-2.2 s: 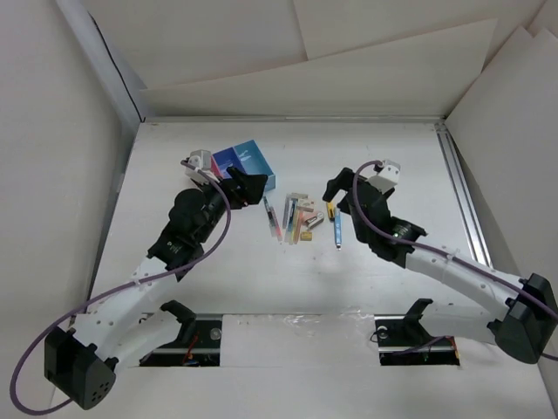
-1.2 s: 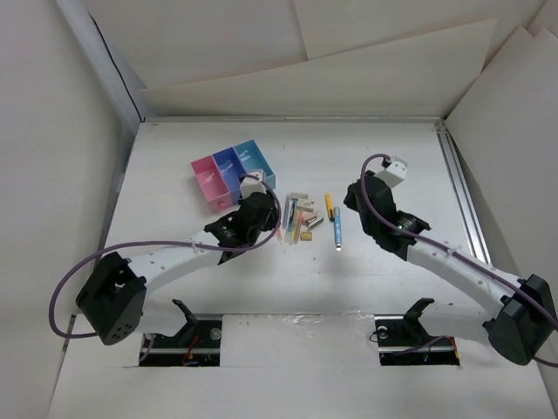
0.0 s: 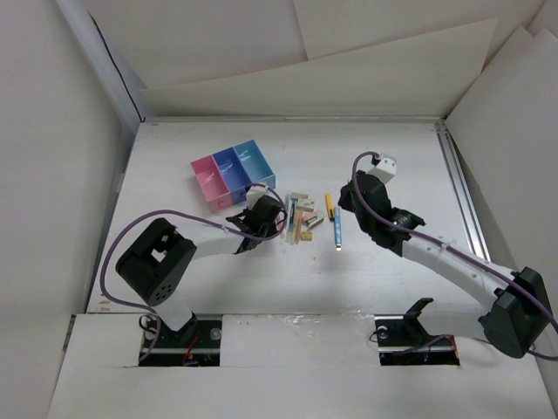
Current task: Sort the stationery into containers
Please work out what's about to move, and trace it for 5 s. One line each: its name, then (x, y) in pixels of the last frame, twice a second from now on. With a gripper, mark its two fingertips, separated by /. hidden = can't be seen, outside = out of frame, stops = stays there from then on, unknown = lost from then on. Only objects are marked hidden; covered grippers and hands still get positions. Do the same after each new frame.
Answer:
robot's left gripper: (267, 227)/(272, 226) (270, 219)/(277, 218) (268, 223)/(274, 222) (266, 226)/(270, 226) (263, 179)/(267, 178) (256, 161)/(259, 159) (255, 162)/(262, 158) (271, 190)/(280, 187) (270, 217)/(279, 215) (275, 222)/(280, 221) (271, 219)/(274, 218)

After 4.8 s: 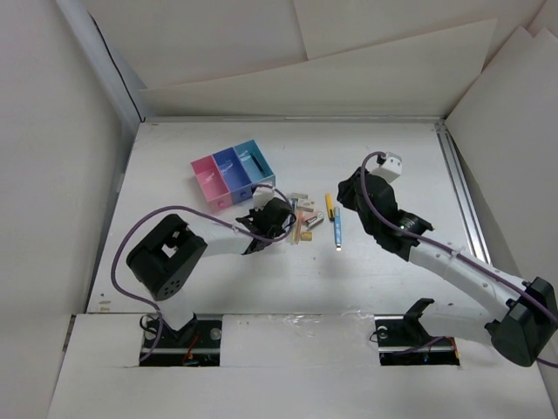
grey pen: hidden (286, 212) (286, 212) (286, 212) (286, 212) hidden hidden hidden hidden hidden (251, 165)
robot's left gripper: (272, 224)/(275, 224) (268, 176)/(271, 175) (253, 157)/(256, 155) (248, 166)/(258, 162) (275, 215)/(282, 214) (282, 214)/(289, 214) (284, 213)/(287, 213) (282, 178)/(286, 178) (254, 161)/(257, 160) (259, 176)/(267, 173) (282, 228)/(288, 228)

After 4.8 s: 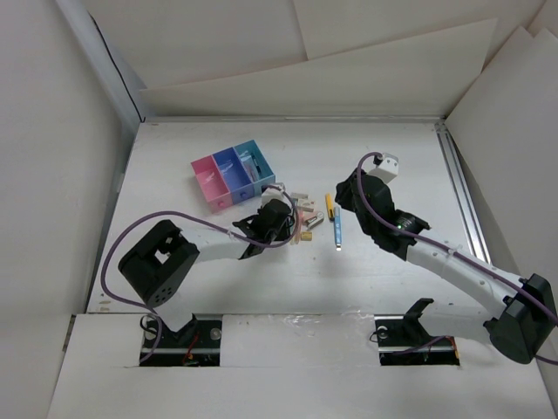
blue pen: hidden hidden hidden (282, 178) hidden hidden (257, 165) (257, 165) (257, 165) hidden hidden
yellow highlighter: (295, 226) (295, 226) hidden (295, 226) (295, 226) (295, 226) (295, 226) hidden hidden hidden (289, 178)
robot's left gripper: (282, 226)/(289, 226) (286, 229)/(291, 230) (289, 226)/(293, 226) (285, 215)/(288, 215) (257, 165)/(260, 164) (249, 167)/(260, 161) (286, 206)/(292, 206) (290, 231)/(297, 232) (294, 229)/(298, 230) (292, 221)/(295, 221) (275, 165)/(279, 164)

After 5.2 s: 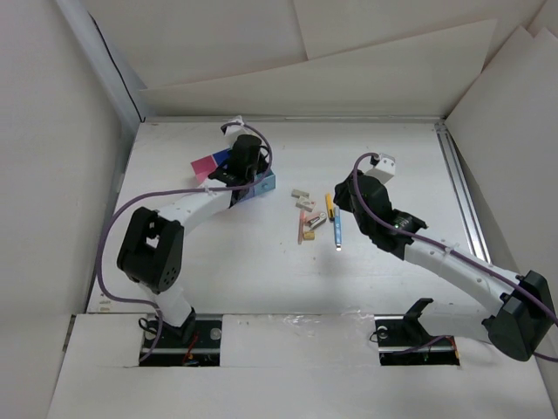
orange highlighter: (301, 227) (301, 227) (301, 227) (301, 227) hidden hidden hidden (257, 157) hidden hidden (251, 168)
robot's left gripper: (260, 158)/(263, 157) (251, 162)/(260, 158) (280, 187)/(288, 186) (292, 223)/(300, 223) (299, 227)/(304, 228) (292, 226)/(298, 227) (291, 216)/(294, 217) (254, 152)/(258, 151) (254, 157)/(258, 155) (251, 169)/(262, 164) (286, 225)/(311, 227)

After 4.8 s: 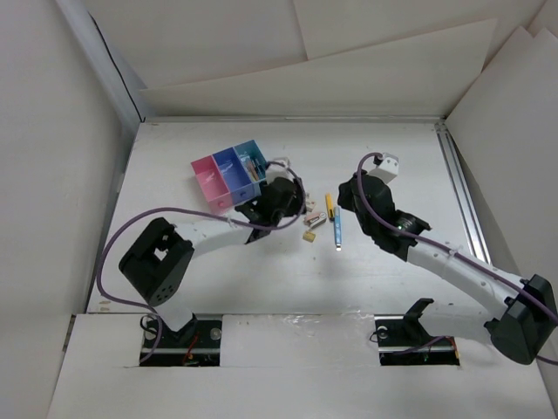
small yellow eraser: (309, 237) hidden hidden hidden hidden hidden hidden (236, 186) (236, 186) (236, 186) hidden
robot's left gripper: (282, 200)/(302, 199) (295, 233)/(320, 239) (302, 234)/(317, 238) (294, 235)/(303, 237) (242, 183)/(250, 180) (234, 173)/(241, 168) (248, 179)/(268, 172) (285, 198)/(310, 200) (292, 192)/(315, 195) (294, 193)/(307, 195) (285, 177)/(299, 177)

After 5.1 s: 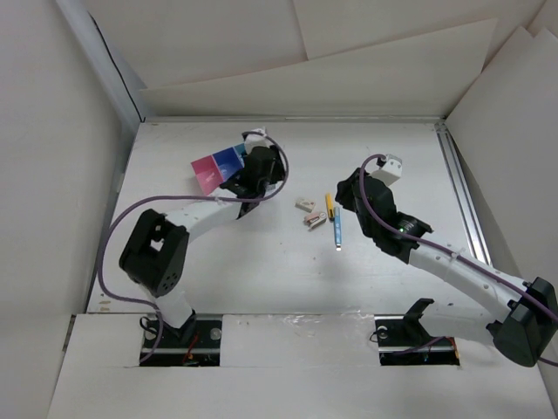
white eraser with label: (305, 204) (305, 204) (305, 204) hidden hidden hidden hidden hidden hidden hidden (236, 184)
robot's left gripper: (267, 168)/(282, 166) (231, 175)/(244, 169) (226, 183)/(247, 174) (288, 196)/(313, 198) (295, 202)/(319, 207) (297, 203)/(310, 206) (287, 190)/(303, 191) (229, 173)/(242, 165) (227, 177)/(244, 168) (243, 171)/(266, 164) (295, 210)/(318, 220)

